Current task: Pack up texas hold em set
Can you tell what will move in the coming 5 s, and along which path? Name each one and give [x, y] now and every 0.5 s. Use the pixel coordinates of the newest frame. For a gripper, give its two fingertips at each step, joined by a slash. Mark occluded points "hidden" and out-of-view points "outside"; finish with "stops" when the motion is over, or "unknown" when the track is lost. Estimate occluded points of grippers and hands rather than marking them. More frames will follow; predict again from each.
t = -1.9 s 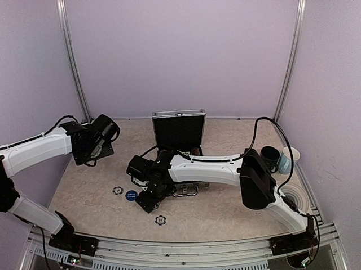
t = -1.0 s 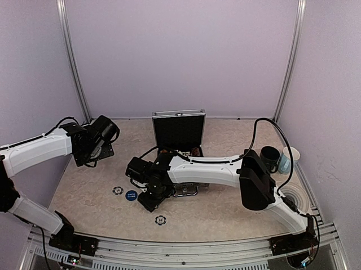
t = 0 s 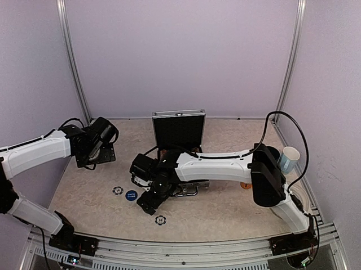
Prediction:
robot's left gripper: [85, 159]/[108, 155] [110, 169]/[134, 173] [138, 188]/[159, 200] [145, 196]/[163, 207] [148, 199]/[162, 208] [147, 201]/[158, 208] [149, 203]/[157, 207] [150, 199]/[157, 203] [154, 193]/[162, 198] [158, 191]/[165, 197] [158, 192]/[165, 198]
robot's right gripper: [146, 210]/[162, 195] [177, 178]/[195, 166] [187, 179]/[205, 168] [190, 178]/[208, 166] [190, 178]/[209, 167] [190, 178]/[208, 166] [190, 178]/[209, 166] [188, 176]/[206, 167] [180, 182]/[196, 177] [167, 184]/[178, 186] [165, 183]/[175, 186]

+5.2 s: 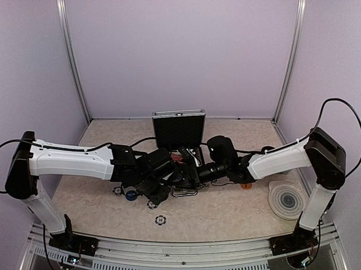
black and white poker chip: hidden hidden hidden hidden [186, 163] hidden hidden hidden hidden [200, 175] [200, 175]
robot's left gripper: [159, 191]/[166, 198] [165, 189]/[173, 195] [170, 188]/[177, 195] [170, 188]/[177, 195] [159, 173]/[179, 189] [126, 162]/[147, 165] [121, 164]/[143, 164] [121, 164]/[143, 165] stops
robot's right gripper: [168, 182]/[177, 186] [177, 179]/[183, 186] [171, 184]/[176, 190] [169, 188]/[170, 190] [178, 176]/[179, 176] [199, 165]/[201, 163] [202, 174]/[203, 171] [202, 176]/[203, 173] [200, 178]/[202, 168] [205, 176]/[210, 160] [205, 175]/[211, 157]

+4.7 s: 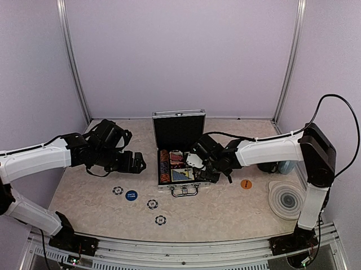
black and white poker chip: [118, 191] [118, 191] [118, 191] [118, 191] [118, 191] [119, 195] [120, 199] stops
robot's left gripper: [124, 166]/[145, 166] [120, 166]/[142, 166] [104, 175]/[126, 172] [107, 186]/[125, 184] [109, 190]/[125, 189] [113, 189]/[121, 188] [116, 189]/[122, 188] [118, 187]/[124, 186] [126, 182]/[132, 182] [120, 183]/[130, 183] [114, 189]/[125, 189]
robot's right gripper: [206, 175]/[211, 158] [204, 173]/[212, 153] [201, 162]/[214, 141] [200, 163]/[214, 143] [200, 165]/[214, 144] [201, 165]/[214, 145] [200, 166]/[214, 145] [198, 167]/[212, 146] stops

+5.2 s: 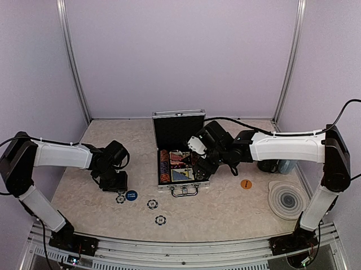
robot's left gripper: [115, 190]/[127, 189] [115, 190]/[126, 190] [117, 190]/[125, 190] [117, 188]/[125, 187] [116, 188]/[128, 188] [121, 188]/[132, 189] [121, 187]/[134, 188] [119, 186]/[135, 188] [123, 186]/[134, 188] stops

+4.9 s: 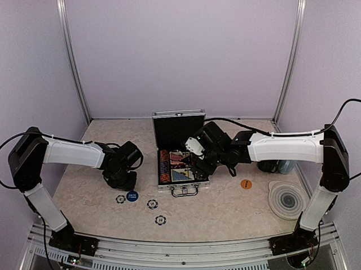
black and white poker chip: hidden [127, 187] hidden hidden [130, 187] hidden hidden [134, 184] [133, 183] [141, 186] [158, 193]
robot's left gripper: [123, 186]/[132, 187] [124, 182]/[136, 184] [120, 187]/[134, 188] [123, 187]/[133, 188] [124, 185]/[131, 186] [123, 188]/[137, 191] [128, 188]/[136, 190] [128, 187]/[135, 188] [123, 178]/[132, 178] [135, 185]/[140, 185] [155, 192]/[159, 193]
robot's right gripper: [194, 170]/[208, 149] [194, 162]/[209, 145] [193, 160]/[209, 143] [192, 160]/[209, 143] [192, 160]/[209, 143] [192, 160]/[209, 143] [192, 160]/[209, 143] [192, 160]/[209, 143] [192, 160]/[208, 143] [192, 160]/[208, 144] [193, 164]/[209, 148]

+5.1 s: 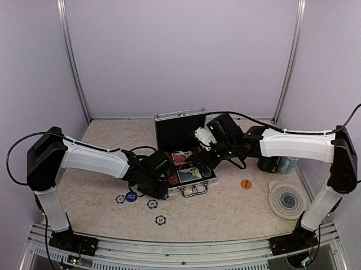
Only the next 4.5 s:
black and white poker chip: [164, 196] [168, 200] [173, 204] [176, 206] [176, 206] [176, 206] hidden hidden hidden hidden
robot's left gripper: [159, 194]/[163, 196] [162, 198]/[166, 199] [170, 204]/[173, 205] [158, 190]/[165, 192] [153, 184]/[160, 185] [136, 165]/[149, 165] [124, 156]/[139, 157] [116, 153]/[134, 156] stops
robot's right gripper: [193, 164]/[209, 148] [188, 164]/[204, 148] [180, 176]/[193, 156] [184, 191]/[195, 169] [180, 205]/[187, 182] [174, 217]/[178, 194] [173, 218]/[177, 197] [172, 217]/[175, 202] [173, 214]/[177, 198] [173, 212]/[178, 198]

